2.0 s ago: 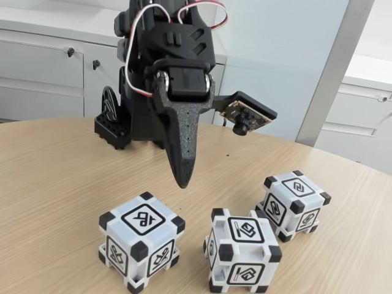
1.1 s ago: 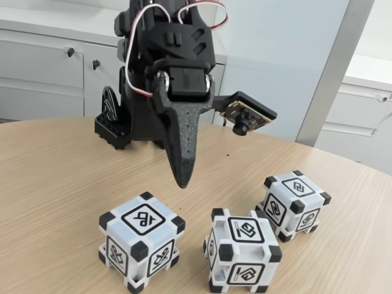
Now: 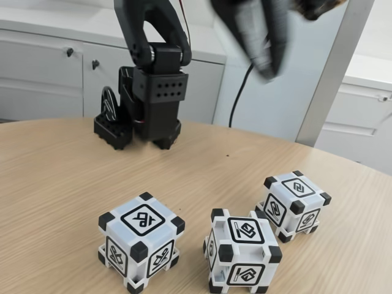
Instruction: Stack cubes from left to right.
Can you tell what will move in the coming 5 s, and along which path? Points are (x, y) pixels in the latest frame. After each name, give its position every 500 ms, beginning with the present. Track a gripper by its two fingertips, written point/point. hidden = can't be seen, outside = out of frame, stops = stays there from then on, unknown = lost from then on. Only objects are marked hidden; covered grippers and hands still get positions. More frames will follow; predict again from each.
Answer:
white cube with paperclip symbol: (293, 205) (293, 205) (293, 205) (293, 205) (293, 205) (290, 203) (287, 200) (284, 164) (245, 124) (173, 115) (144, 146)
black robot gripper: (266, 78)/(274, 75) (312, 68)/(383, 40) (285, 140)/(360, 161) (263, 162)/(323, 204) (267, 175)/(328, 217) (269, 175)/(319, 213) (272, 175)/(309, 209) (265, 137)/(307, 164) (228, 98)/(261, 116) (170, 87)/(177, 103) (146, 117)/(143, 142)

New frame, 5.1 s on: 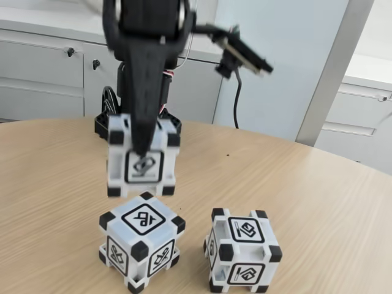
white cube with paperclip symbol: (143, 156) (135, 190) (137, 189) (135, 191) stops
black robot gripper: (145, 127)/(141, 155) (140, 155)/(132, 189) (141, 154)/(134, 188) (140, 154)/(141, 187) (160, 137)/(184, 152) (214, 95)/(280, 65) (241, 127)/(309, 132) (239, 185)/(284, 240) (239, 208)/(270, 270) (243, 215)/(265, 274) (235, 209)/(252, 266)

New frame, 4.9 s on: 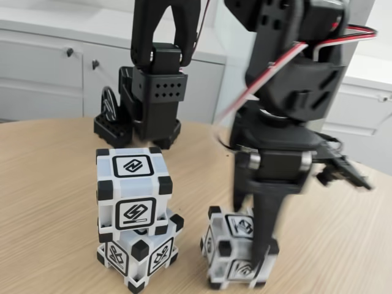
white cube with angular heart symbol: (239, 247) (232, 245) (231, 243) (230, 231) (235, 217) (234, 122) (210, 42) (185, 75) (161, 108) (144, 131) (141, 139)
black robot gripper: (238, 211)/(255, 268) (227, 203)/(242, 258) (222, 212)/(232, 267) (223, 222)/(222, 270) (225, 210)/(224, 254) (215, 129)/(226, 147) (195, 55)/(200, 60) (174, 87)/(175, 99) (152, 118)/(150, 137) (139, 137)/(137, 161) (137, 136)/(140, 163)

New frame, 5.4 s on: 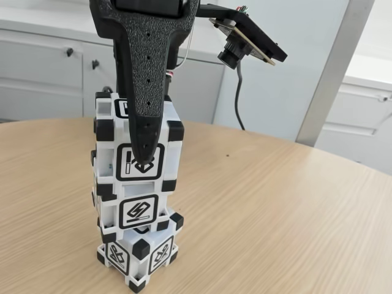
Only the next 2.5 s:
black robot gripper: (135, 136)/(143, 164) (148, 83)/(135, 81) (141, 27)/(138, 30) (159, 69)/(157, 72) (176, 111)/(177, 115) (193, 153)/(196, 157)

